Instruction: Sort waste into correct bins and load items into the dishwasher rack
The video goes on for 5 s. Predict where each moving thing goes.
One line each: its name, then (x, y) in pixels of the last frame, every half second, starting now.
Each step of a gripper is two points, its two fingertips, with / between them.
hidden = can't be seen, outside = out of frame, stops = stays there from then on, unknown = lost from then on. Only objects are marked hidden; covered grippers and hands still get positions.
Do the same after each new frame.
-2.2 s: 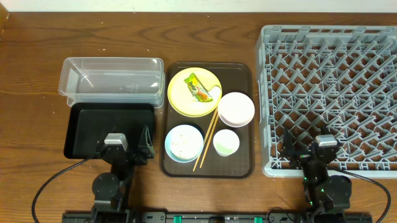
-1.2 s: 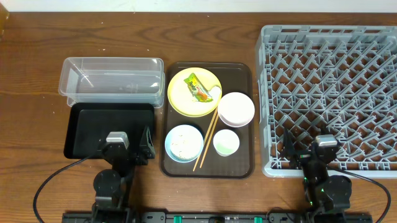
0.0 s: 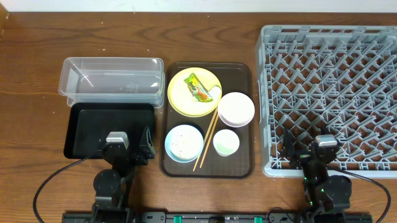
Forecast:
green and yellow snack wrapper: (198, 88) (198, 88) (198, 88) (198, 88) (198, 88) (198, 88) (198, 88) (198, 88) (198, 88) (200, 87) (203, 80)
robot's left gripper: (119, 127)/(148, 128) (119, 127)/(148, 128) (119, 127)/(148, 128) (122, 135)/(150, 133) (123, 128)/(151, 126) (128, 136)/(156, 132) (143, 102)/(167, 100) (182, 90)/(203, 88) (191, 101)/(208, 95) (196, 99)/(205, 95) (201, 99)/(202, 99)
robot's right gripper: (286, 128)/(320, 125) (286, 128)/(320, 125) (286, 128)/(320, 125) (287, 131)/(320, 130) (289, 126)/(323, 127) (288, 115)/(322, 117) stops

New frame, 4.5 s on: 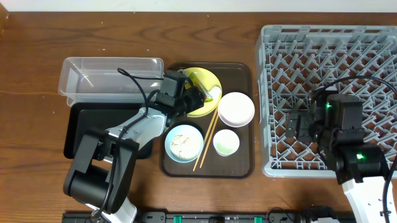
green and yellow snack wrapper: (200, 87) (203, 80) (194, 78) (170, 80) (146, 82) (136, 83) (136, 83) (136, 83) hidden hidden (136, 81)
crumpled white tissue: (210, 95) (210, 95) (210, 95) (210, 95) (210, 95) (210, 95) (210, 95) (205, 92) (158, 59) (141, 80) (127, 96)
robot's left gripper: (196, 99)/(205, 95) (201, 99)/(202, 99) (179, 73)/(179, 73) (131, 79)/(138, 73) (152, 70)/(165, 66) (192, 90)/(206, 97) (203, 101)/(205, 102) (201, 87)/(201, 87) (151, 60)/(152, 60) (131, 70)/(146, 69) (175, 108)/(190, 112)

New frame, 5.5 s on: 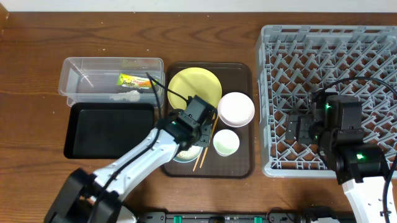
light blue bowl: (184, 143) (183, 141) (178, 136) (163, 131) (140, 124) (139, 120) (134, 119) (130, 118) (125, 118) (159, 120) (180, 133)
leftover white rice: (184, 145) (184, 145) hidden hidden (137, 129) (131, 132) (130, 133) (129, 133) stops
robot's left gripper: (197, 132)/(208, 134) (203, 140)/(205, 140) (202, 139)/(202, 139) (173, 123)/(173, 123) (149, 115)/(149, 115) (133, 108)/(133, 108) (118, 105)/(118, 104) (111, 105)/(111, 105) (113, 105)/(112, 105) (159, 110)/(159, 109) (196, 133)/(196, 133)

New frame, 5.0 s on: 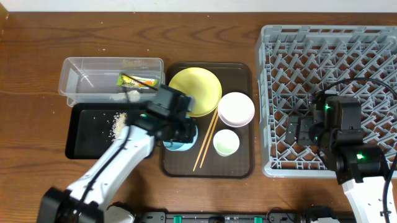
white cup: (226, 142) (226, 142) (226, 142) (224, 143) (209, 118) (218, 101) (230, 105) stops
robot's left gripper: (196, 133)/(196, 133) (193, 134)/(205, 137) (201, 118)/(214, 122) (216, 142)/(217, 142) (203, 114)/(203, 115) (212, 96)/(212, 96) (226, 110)/(226, 110) (227, 111)/(227, 111) (228, 110)/(228, 110) (228, 110)/(228, 110) (225, 109)/(229, 106)
robot's right gripper: (288, 119)/(322, 121) (288, 119)/(322, 121) (288, 119)/(322, 121) (288, 119)/(322, 121) (289, 108)/(324, 110) (253, 124)/(277, 114) (231, 121)/(241, 101) (230, 122)/(234, 101) (232, 119)/(236, 100) (234, 116)/(237, 101) (235, 114)/(239, 100)

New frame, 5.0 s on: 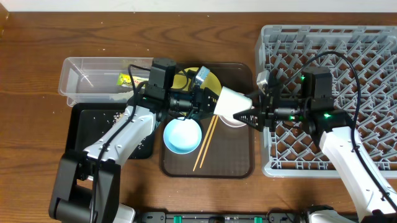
light blue bowl: (182, 136) (182, 136) (182, 136) (182, 136) (182, 136) (182, 136) (182, 136) (182, 136) (182, 136) (187, 136) (224, 74)
white cup: (233, 104) (259, 97) (325, 103) (343, 126) (338, 138) (337, 138) (337, 138) (339, 135) stops
robot's left gripper: (225, 109)/(229, 106) (203, 118)/(214, 115) (175, 114)/(191, 112) (172, 113)/(188, 112) (172, 115)/(188, 114) (165, 123)/(182, 121) (146, 133)/(164, 129) (121, 135)/(137, 126) (116, 137)/(132, 127) stops
robot's right gripper: (235, 114)/(239, 100) (259, 104)/(271, 99) (324, 110)/(343, 113) (338, 127)/(357, 134) (325, 127)/(359, 139) (319, 110)/(351, 121) (252, 89)/(278, 81) (197, 118)/(217, 105) (196, 134)/(202, 131) (202, 131)/(202, 131) (243, 64)/(243, 64)

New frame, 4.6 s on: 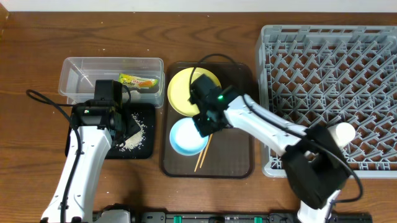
light blue bowl: (189, 136) (233, 58) (287, 21) (302, 20) (291, 42) hidden hidden (279, 57) stops
pale pink bowl: (236, 110) (236, 110) (236, 110) (236, 110) (236, 110) (236, 110) (236, 110) (236, 110) (228, 110) (238, 91) (299, 43)
pair of wooden chopsticks: (207, 139) (207, 139) (207, 139) (207, 139) (207, 139) (207, 139) (207, 139) (207, 139) (195, 133) (193, 126) (194, 125)
robot's right gripper: (204, 127)/(204, 127) (258, 49)/(258, 49) (324, 5)/(324, 5) (317, 27)/(317, 27) (307, 47)/(307, 47) (279, 69)/(295, 64) (250, 63)/(272, 57) (233, 98)/(249, 92) (239, 105)/(243, 104) (251, 91)/(251, 91) (324, 33)/(324, 33)

